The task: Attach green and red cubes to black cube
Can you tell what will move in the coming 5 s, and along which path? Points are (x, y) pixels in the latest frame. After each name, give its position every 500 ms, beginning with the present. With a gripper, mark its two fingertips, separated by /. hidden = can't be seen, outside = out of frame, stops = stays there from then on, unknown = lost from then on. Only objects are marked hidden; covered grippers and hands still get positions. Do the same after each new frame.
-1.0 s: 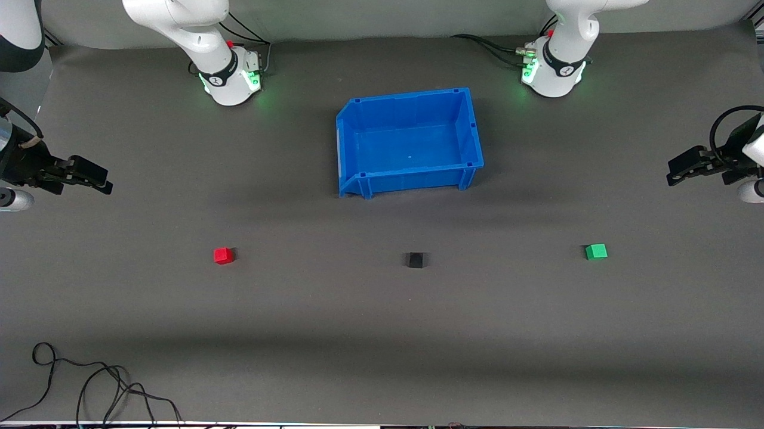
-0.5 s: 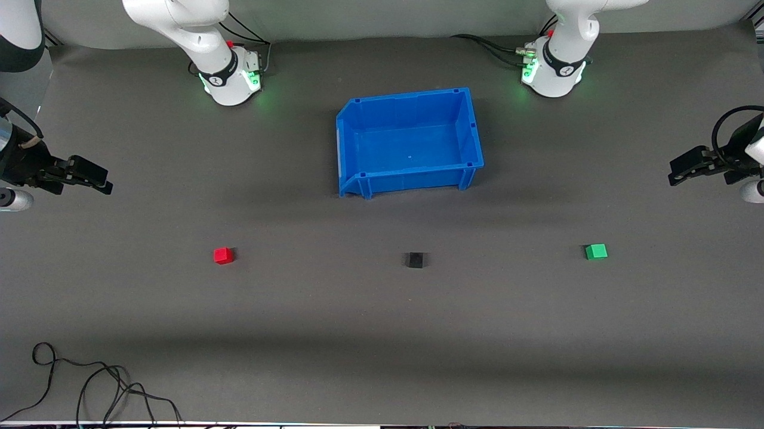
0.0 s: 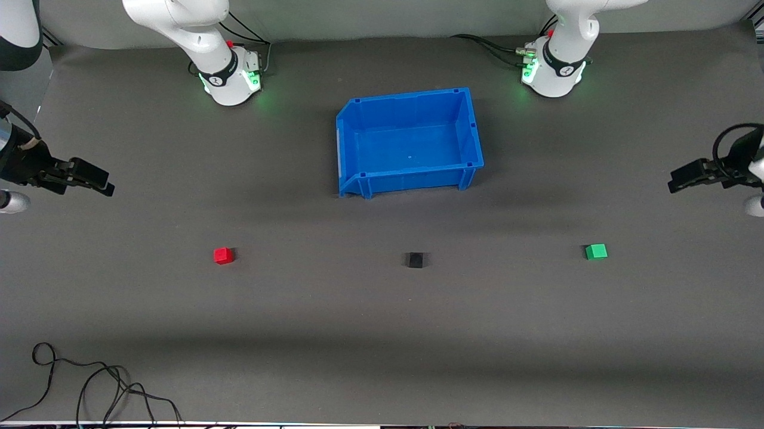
red cube: (222, 255) (222, 255) (222, 255) (222, 255) (222, 255) (222, 255) (223, 258) (228, 263) (252, 264) (310, 260) (372, 261)
green cube: (596, 251) (596, 251) (596, 251) (596, 251) (596, 251) (596, 252) (594, 254) (590, 260) (568, 265) (528, 273) (476, 266)
robot's left gripper: (672, 188)/(721, 184) (673, 205)/(711, 188) (649, 241)/(671, 212) (621, 255)/(624, 222) (613, 269)/(608, 239) (606, 267)/(601, 243) (599, 263)/(597, 248) (599, 264)/(597, 252) (570, 272)/(569, 259) (531, 282)/(530, 269) (480, 275)/(479, 262)
robot's right gripper: (67, 190)/(111, 192) (103, 188)/(121, 220) (161, 219)/(165, 257) (198, 237)/(198, 271) (214, 241)/(214, 272) (219, 243)/(219, 272) (222, 252)/(222, 264) (222, 257)/(222, 269) (247, 259)/(248, 272) (310, 255)/(310, 270) (372, 257)/(371, 271)

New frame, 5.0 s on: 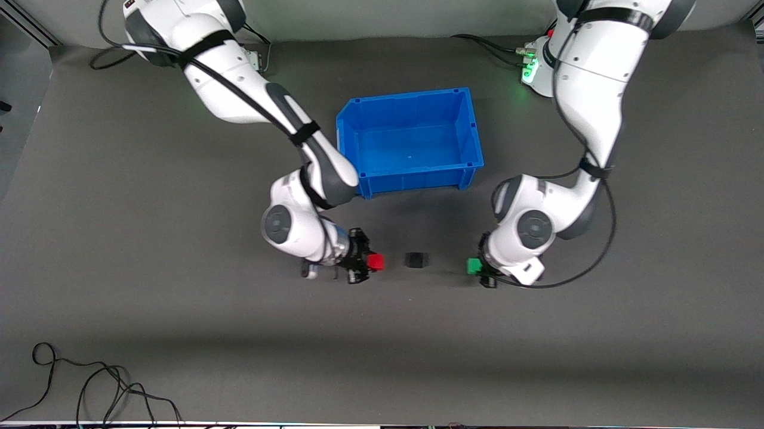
red cube: (375, 261) (394, 258) (399, 255) stops
green cube: (474, 266) (445, 261) (436, 261) (431, 260) stops
robot's left gripper: (477, 274)/(477, 261) (449, 270)/(448, 258) (440, 270)/(439, 258) (435, 268)/(434, 256) (438, 274)/(436, 250) (486, 284)/(485, 250) (561, 271)/(576, 238) (602, 239)/(636, 220) (650, 210)/(695, 209) (653, 198)/(701, 195) (649, 190)/(698, 187)
robot's right gripper: (374, 257)/(373, 270) (392, 254)/(392, 267) (397, 250)/(397, 263) (398, 249)/(399, 262) (400, 249)/(401, 262) (398, 246)/(399, 268) (370, 267)/(372, 298) (305, 270)/(320, 301) (190, 240)/(220, 265) (109, 211)/(150, 225) (50, 201)/(99, 203)

